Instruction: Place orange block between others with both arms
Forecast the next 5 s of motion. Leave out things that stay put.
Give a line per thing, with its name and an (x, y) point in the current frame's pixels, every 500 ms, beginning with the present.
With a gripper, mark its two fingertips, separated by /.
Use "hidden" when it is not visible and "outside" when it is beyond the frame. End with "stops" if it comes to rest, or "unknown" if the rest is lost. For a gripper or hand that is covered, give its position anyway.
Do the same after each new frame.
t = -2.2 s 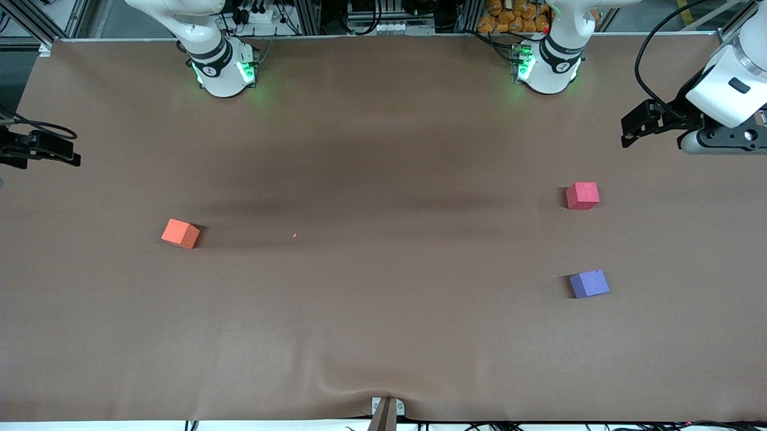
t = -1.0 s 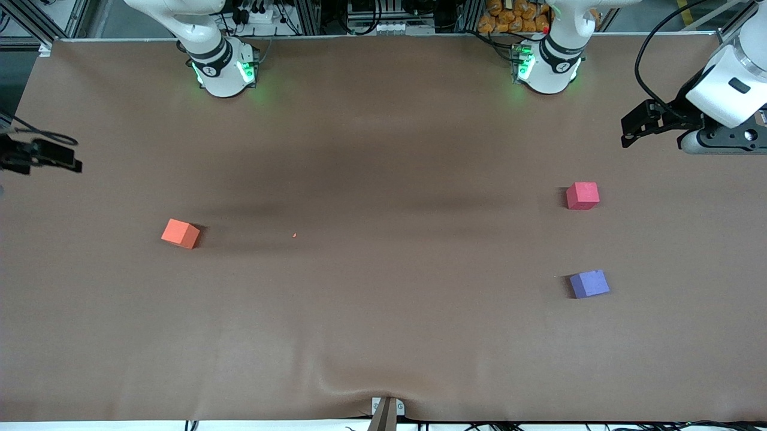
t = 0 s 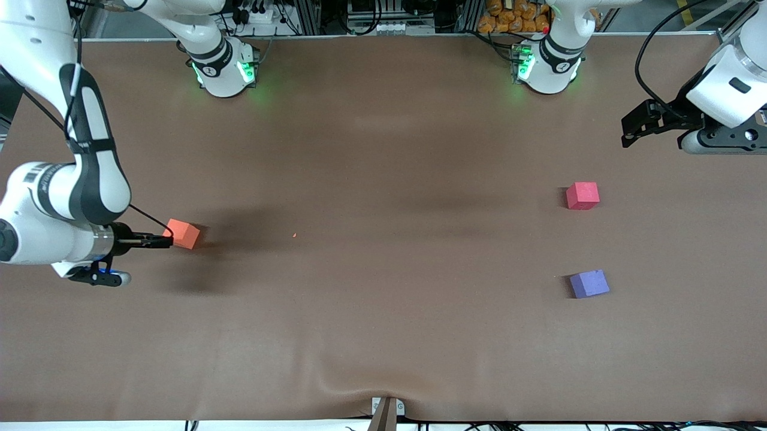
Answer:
orange block: (181, 233) (181, 233) (181, 233) (182, 234) (183, 235) (184, 237) (197, 242) (246, 236) (302, 223) (350, 206) (380, 196)
robot's left gripper: (625, 144)/(676, 144) (639, 146)/(690, 145) (624, 143)/(675, 144) (623, 143)/(674, 144) (624, 143)/(675, 144) (625, 144)/(676, 144) (624, 143)/(675, 144) (624, 143)/(675, 144) (624, 143)/(675, 144) (588, 176)/(633, 179) (564, 185)/(608, 191)
robot's right gripper: (139, 236)/(170, 241) (152, 237)/(181, 244) (160, 234)/(188, 241) (165, 233)/(190, 239) (168, 234)/(190, 239) (170, 236)/(189, 240) (180, 243)/(200, 246) (229, 242)/(248, 241) (291, 226)/(308, 226) (345, 204)/(363, 203) (370, 196)/(388, 196)

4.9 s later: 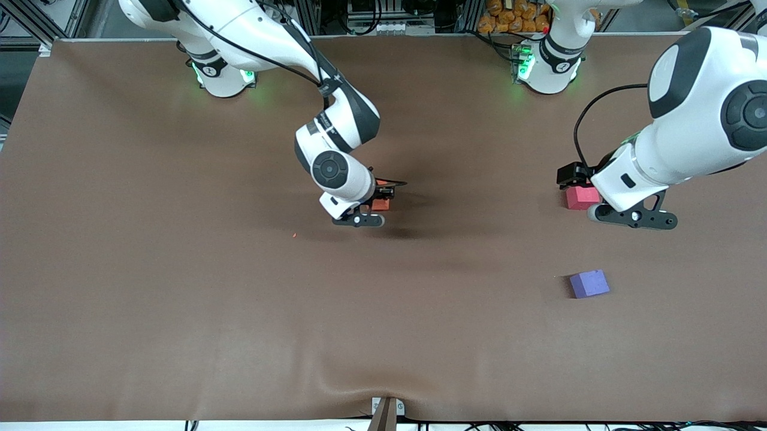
robot's left gripper: (563, 185)/(607, 191) (539, 195)/(582, 202) (476, 225)/(514, 224) (413, 224)/(447, 217) (371, 213)/(404, 209) (353, 203)/(384, 204) (359, 207)/(391, 208) (366, 203)/(397, 203) stops
robot's right gripper: (368, 196)/(386, 196) (367, 198)/(397, 198) (346, 205)/(379, 206) (266, 190)/(304, 193) (151, 179)/(195, 180) (81, 183)/(131, 182) (49, 184)/(99, 183) (40, 183)/(85, 184) stops

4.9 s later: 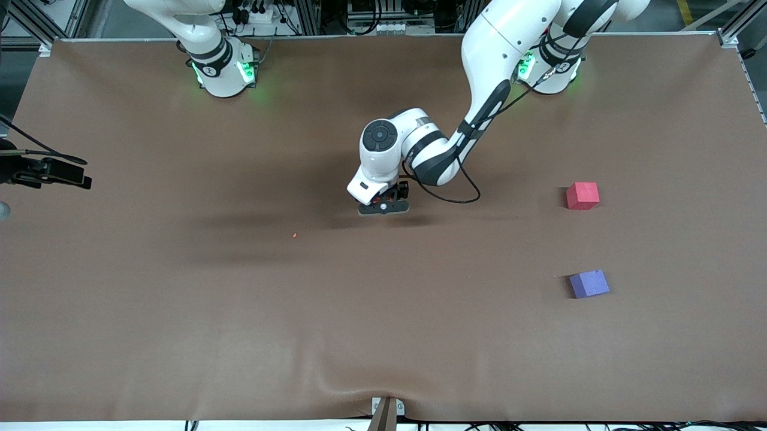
orange block: (380, 196) hidden hidden hidden hidden (572, 236) (583, 231) (584, 232) stops
robot's left gripper: (368, 202)/(394, 200) (370, 202)/(390, 200) (372, 204)/(390, 203) (429, 247)/(447, 244) (507, 257)/(528, 258) (559, 242)/(579, 243) (577, 234)/(596, 235) (578, 234)/(596, 235) (579, 237)/(597, 238) stops
robot's right gripper: (43, 183)/(88, 184) (40, 184)/(86, 185) (37, 184)/(84, 185) (37, 184)/(84, 185) (37, 184)/(84, 185) (37, 184)/(83, 185) (37, 184)/(83, 185) (37, 184)/(84, 185) (37, 184)/(84, 185) (37, 184)/(83, 184) (27, 176)/(74, 177)

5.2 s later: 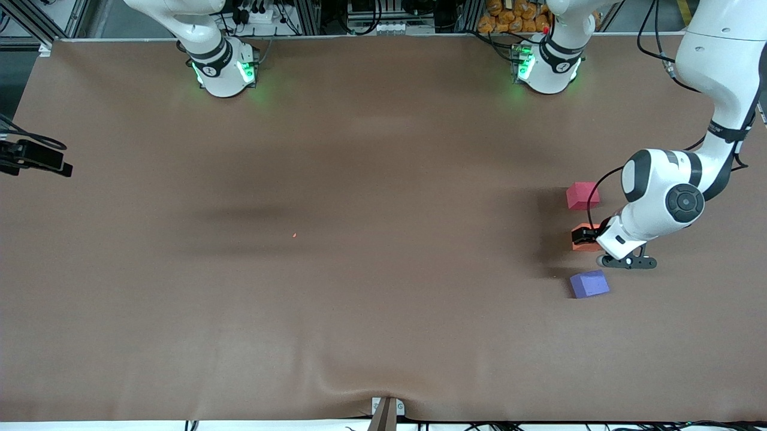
robot's left gripper: (577, 242)/(605, 243) (578, 244)/(610, 245) (588, 248)/(622, 249) (603, 250)/(644, 252) (624, 242)/(671, 244) (656, 233)/(710, 233) (654, 213)/(709, 213) (640, 190)/(695, 190) (637, 163)/(692, 163) (649, 158)/(700, 157) (647, 158)/(698, 157)

